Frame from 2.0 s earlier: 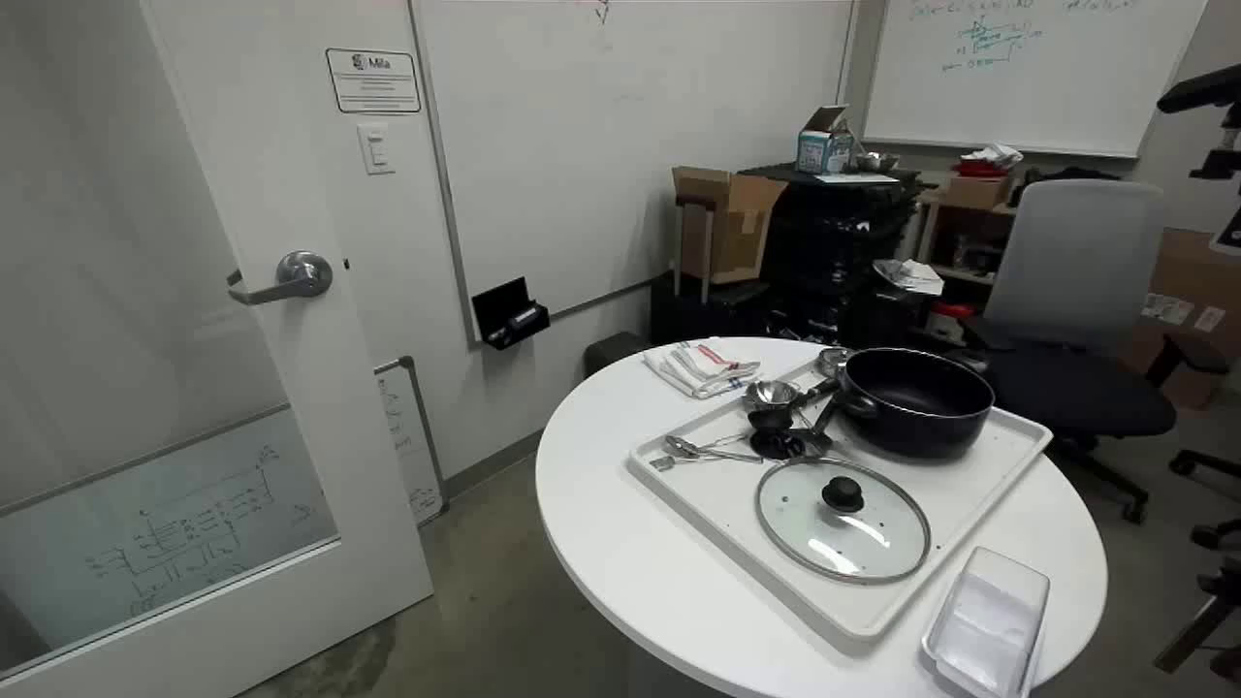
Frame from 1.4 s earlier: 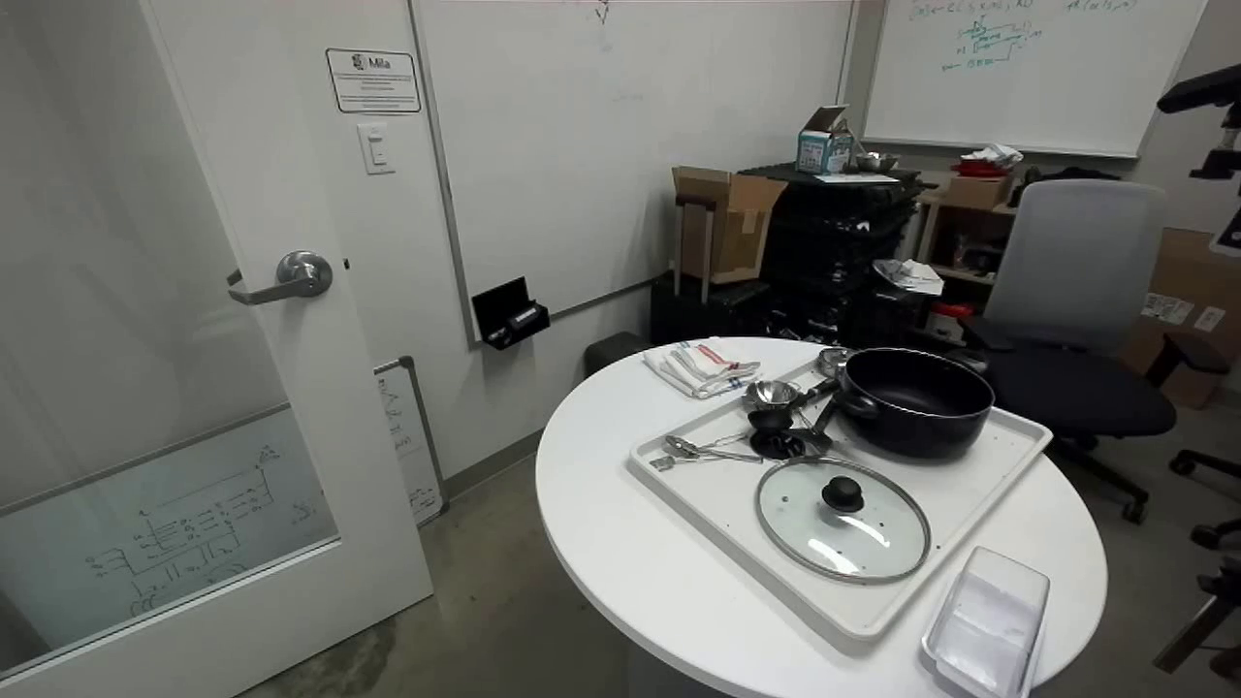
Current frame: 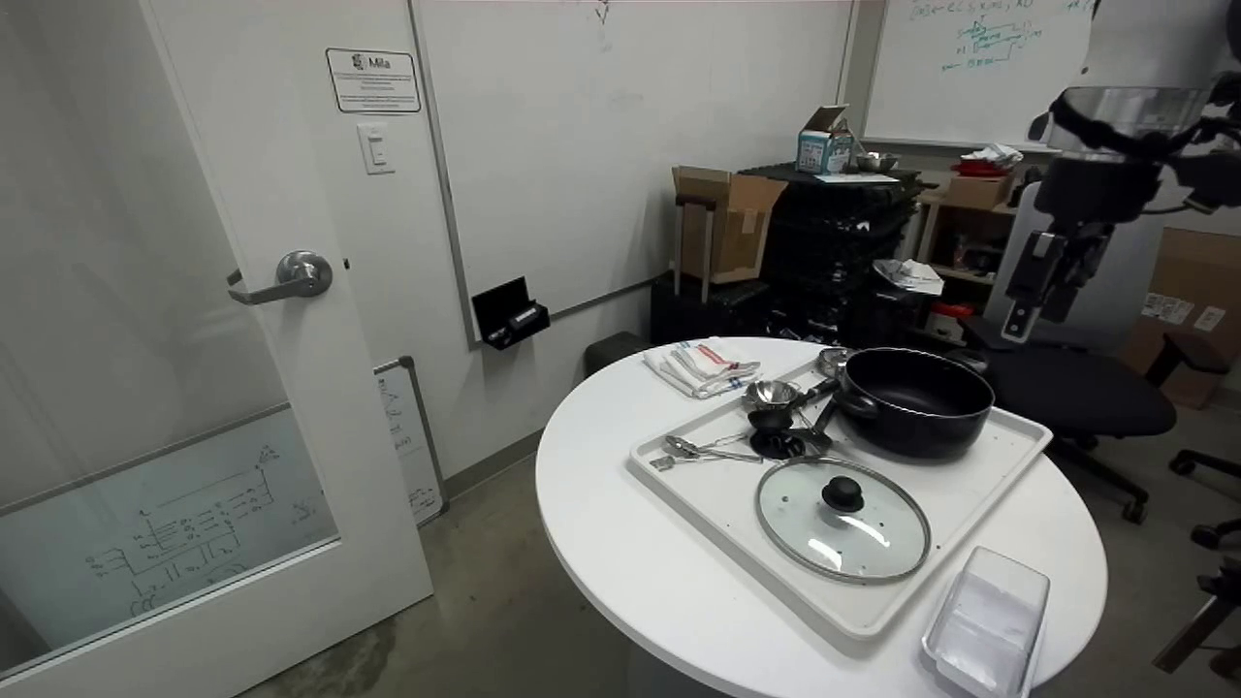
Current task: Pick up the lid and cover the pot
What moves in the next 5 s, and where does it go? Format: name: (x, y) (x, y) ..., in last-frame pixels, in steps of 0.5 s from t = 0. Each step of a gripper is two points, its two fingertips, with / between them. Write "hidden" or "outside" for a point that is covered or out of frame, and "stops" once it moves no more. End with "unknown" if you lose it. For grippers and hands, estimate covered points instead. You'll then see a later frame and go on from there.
gripper: (1047, 319)/(1013, 337) (992, 358)/(955, 378) (948, 378)/(910, 399) (911, 407)/(875, 430) (886, 428)/(851, 453) (860, 443)/(827, 470) (852, 464)/(819, 493) (855, 475)/(823, 504) (856, 481)/(828, 507) (845, 479)/(828, 495) (844, 479)/(827, 495)

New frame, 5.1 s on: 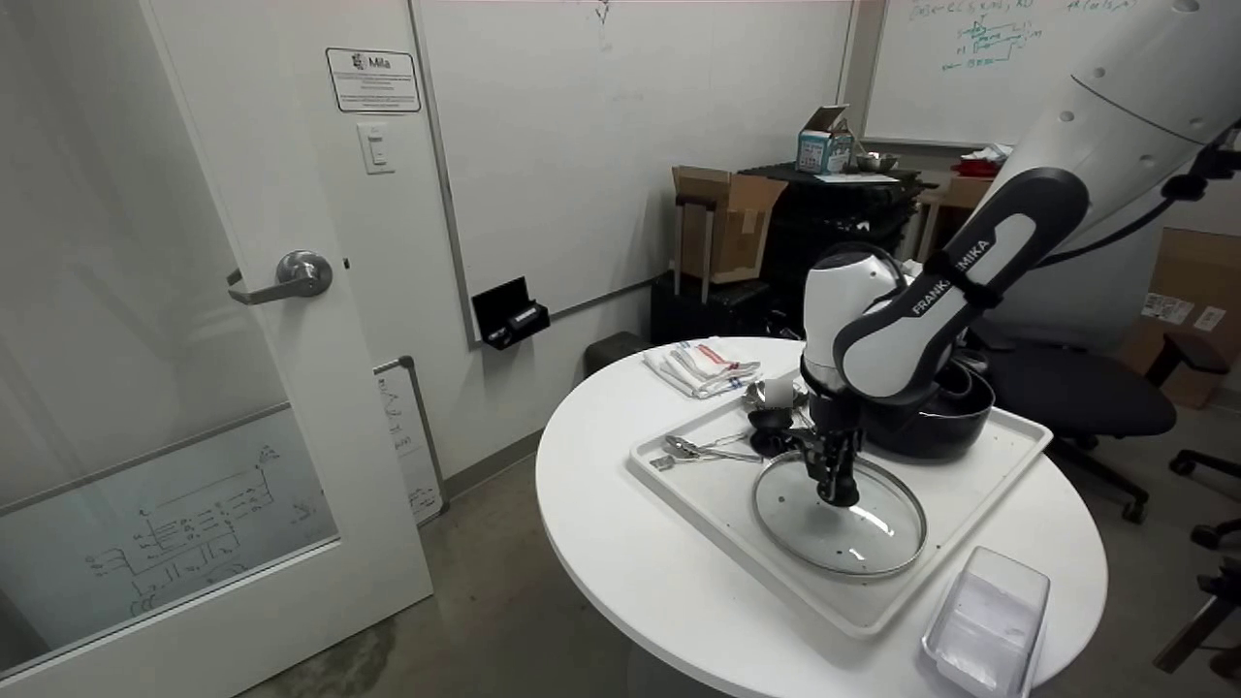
glass lid with black knob: (838, 512) (846, 512) (861, 482) (878, 445) (897, 414) (915, 386) (934, 358) (937, 358) (938, 362) stops
gripper: (844, 480)/(828, 496) (848, 482)/(833, 499) (866, 461)/(852, 476) (885, 417)/(869, 430) (904, 380)/(884, 387) (933, 356)/(909, 358) (952, 335)/(923, 334) (956, 334)/(926, 332) (957, 344)/(926, 340) stops

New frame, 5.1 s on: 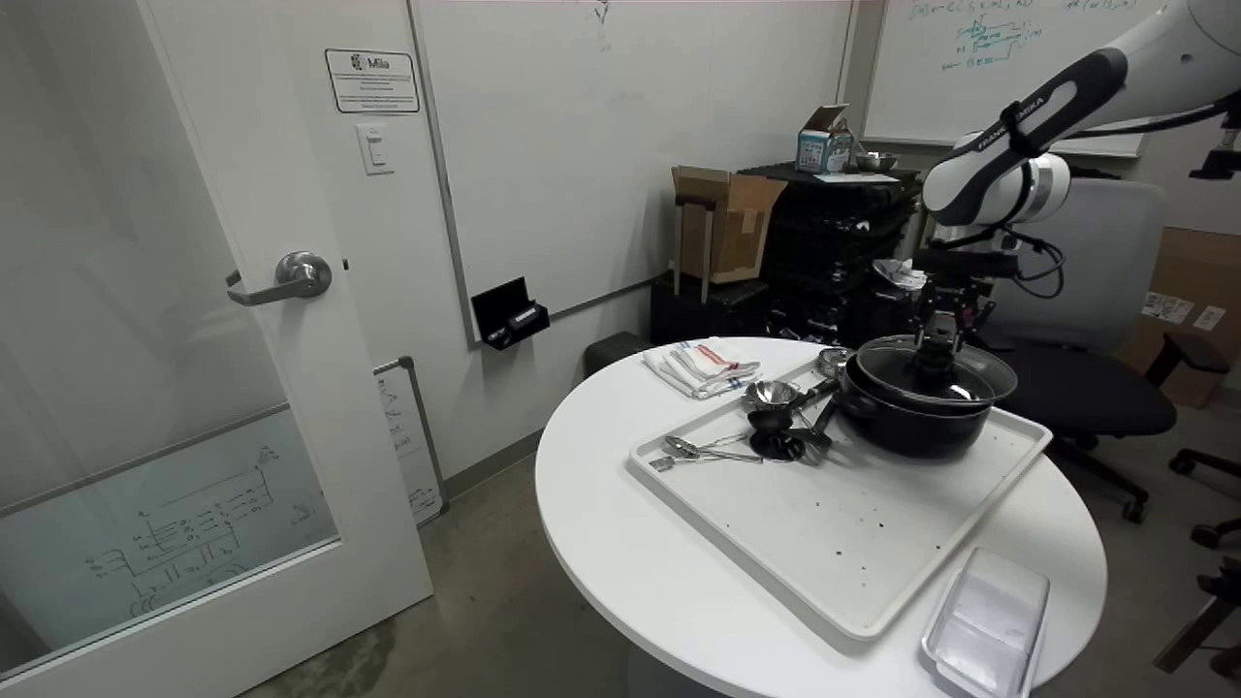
gripper: (952, 354)/(923, 350) (946, 355)/(918, 350) (944, 356)/(915, 352) (942, 362)/(913, 358) (940, 364)/(911, 359) (939, 365)/(911, 360) (938, 364)/(910, 360) (942, 360)/(902, 353) (945, 351)/(893, 342) stops

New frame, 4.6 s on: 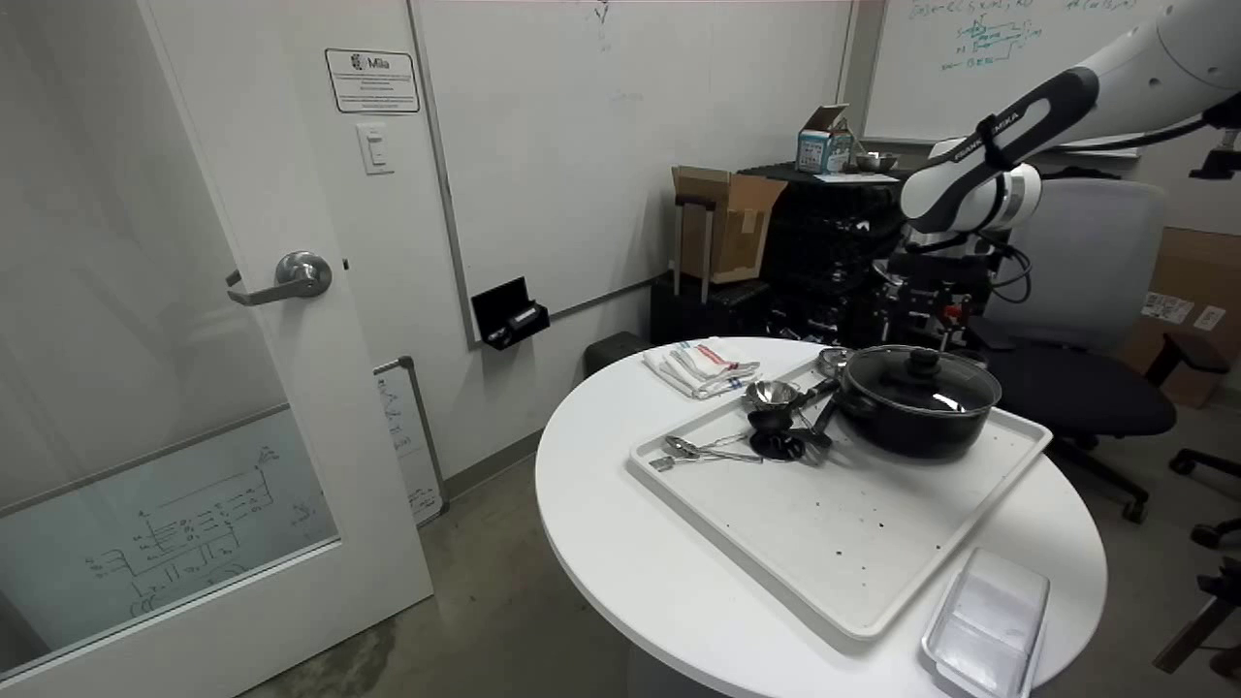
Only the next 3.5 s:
gripper: (941, 351)/(888, 342) (940, 353)/(887, 344) (943, 361)/(893, 353) (935, 365)/(907, 361) stops

